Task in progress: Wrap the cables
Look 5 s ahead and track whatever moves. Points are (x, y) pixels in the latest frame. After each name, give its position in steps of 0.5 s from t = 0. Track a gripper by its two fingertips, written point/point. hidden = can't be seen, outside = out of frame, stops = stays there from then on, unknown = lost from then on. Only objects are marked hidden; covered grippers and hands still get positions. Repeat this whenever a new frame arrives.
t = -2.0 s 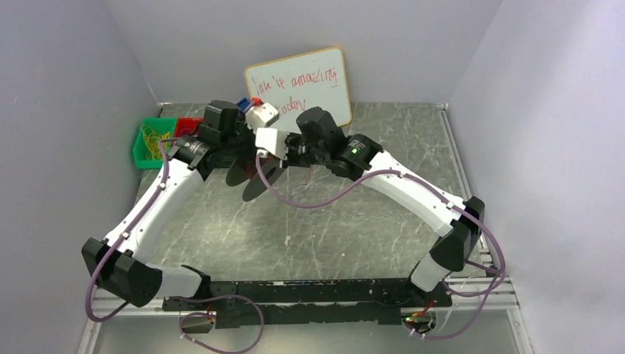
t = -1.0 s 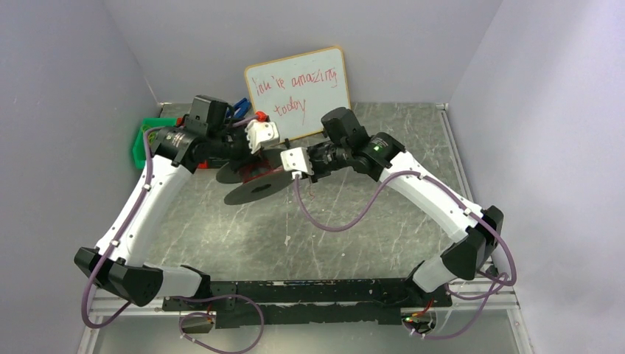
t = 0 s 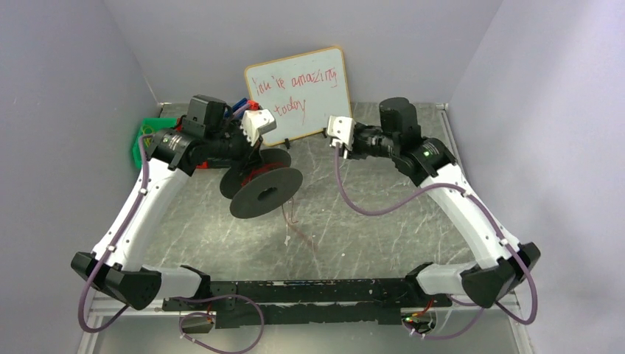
black spool: (261, 183) (265, 153) (268, 130) (266, 116) (260, 108) (253, 102) (253, 134) (259, 154) (268, 158) (275, 153) (280, 148)
thin red cable: (270, 188) (269, 159) (272, 136) (272, 125) (264, 120) (256, 118) (259, 139) (264, 152) (272, 157) (280, 156) (286, 154)
robot's left gripper: (263, 162)/(264, 162) (261, 131)/(261, 131) (258, 107)/(258, 107) (252, 94)/(252, 94) (248, 86)/(248, 86) (236, 84)/(236, 84) (249, 123)/(249, 123) (258, 138)/(258, 138) (265, 134)/(265, 135) (268, 131)/(268, 131) (272, 124)/(272, 124)
robot's right gripper: (331, 146)/(332, 136) (324, 187)/(328, 162) (307, 184)/(311, 158) (308, 182)/(312, 155) (307, 172)/(311, 158) (289, 202)/(289, 202) (278, 163)/(278, 163) (307, 131)/(307, 131) (307, 150)/(307, 150) (306, 152)/(306, 152) (303, 163)/(303, 162)

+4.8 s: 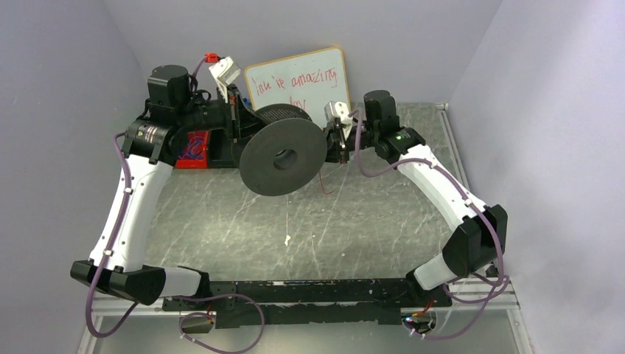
black spool: (280, 150) (280, 144) (279, 139) (279, 136) (279, 133) (276, 124) (267, 125) (259, 129) (258, 161) (269, 157) (272, 162)
thin red cable: (285, 155) (286, 154) (287, 154) (288, 152) (286, 147) (280, 134) (269, 136) (258, 140) (264, 156) (274, 153) (276, 159)
robot's left gripper: (271, 125)/(271, 125) (273, 118)/(273, 118) (269, 112)/(269, 112) (267, 118)/(267, 118) (267, 108)/(267, 108) (262, 98)/(262, 98) (256, 91)/(256, 91) (248, 111)/(248, 111) (256, 140)/(256, 141) (271, 137)/(271, 137) (278, 145)/(279, 145)
robot's right gripper: (305, 159)/(305, 159) (301, 162)/(300, 159) (302, 164)/(301, 159) (318, 157)/(318, 142) (319, 178)/(320, 150) (314, 193)/(314, 164) (315, 178)/(315, 177) (278, 188)/(278, 188) (296, 150)/(296, 150) (306, 158)/(306, 158) (312, 163)/(314, 153)

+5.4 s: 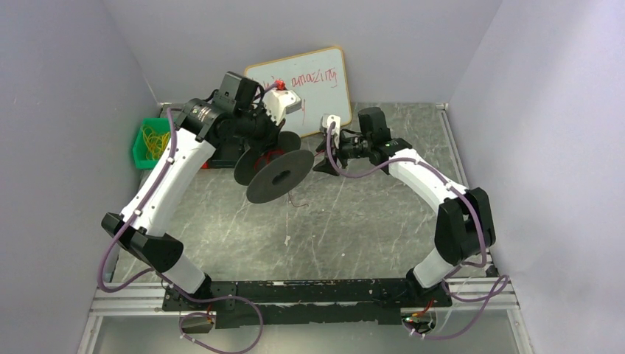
black spool: (273, 167) (271, 166) (270, 165) (268, 161) (268, 161) (268, 161) (268, 164) (267, 168) (272, 175) (279, 183) (287, 190)
thin red cable: (277, 164) (275, 164) (273, 162) (269, 158) (268, 158) (267, 159) (266, 162) (266, 165) (271, 171) (277, 178) (284, 184)
robot's left gripper: (278, 146)/(278, 146) (274, 145)/(274, 146) (274, 143)/(274, 143) (270, 139)/(270, 139) (270, 139)/(270, 139) (270, 139)/(270, 139) (270, 143)/(270, 143) (269, 147)/(269, 147) (274, 152)/(274, 152) (281, 164)/(282, 164) (292, 170)/(292, 170)
robot's right gripper: (314, 168)/(316, 151) (323, 171)/(331, 142) (308, 202)/(309, 174) (302, 202)/(299, 178) (298, 190)/(297, 180) (291, 208)/(291, 208) (269, 198)/(269, 198) (269, 177)/(269, 177) (282, 160)/(282, 160) (307, 162)/(307, 162) (318, 169)/(318, 169)

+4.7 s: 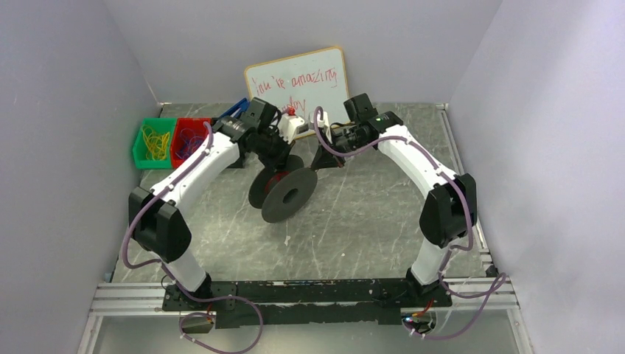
black spool: (283, 188) (290, 191) (296, 192) (300, 192) (305, 191) (309, 189) (318, 202) (320, 212) stops
thin red cable: (280, 182) (288, 185) (294, 187) (300, 189) (305, 190) (309, 192) (316, 213) (318, 227) stops
robot's left gripper: (286, 169)/(286, 169) (294, 173)/(294, 174) (301, 176)/(301, 176) (307, 181)/(307, 181) (307, 174)/(307, 174) (303, 166)/(306, 169) (290, 167)/(303, 177) (270, 159)/(288, 169) (256, 129)/(277, 142) (215, 148)/(242, 168) (191, 181)/(220, 196)
robot's right gripper: (312, 167)/(312, 167) (320, 174)/(320, 174) (326, 176)/(326, 176) (332, 177)/(332, 177) (328, 188)/(328, 188) (330, 178)/(330, 178) (332, 181)/(332, 181) (340, 187)/(342, 181) (357, 152)/(373, 135) (385, 163)/(412, 141) (403, 200)/(437, 177)

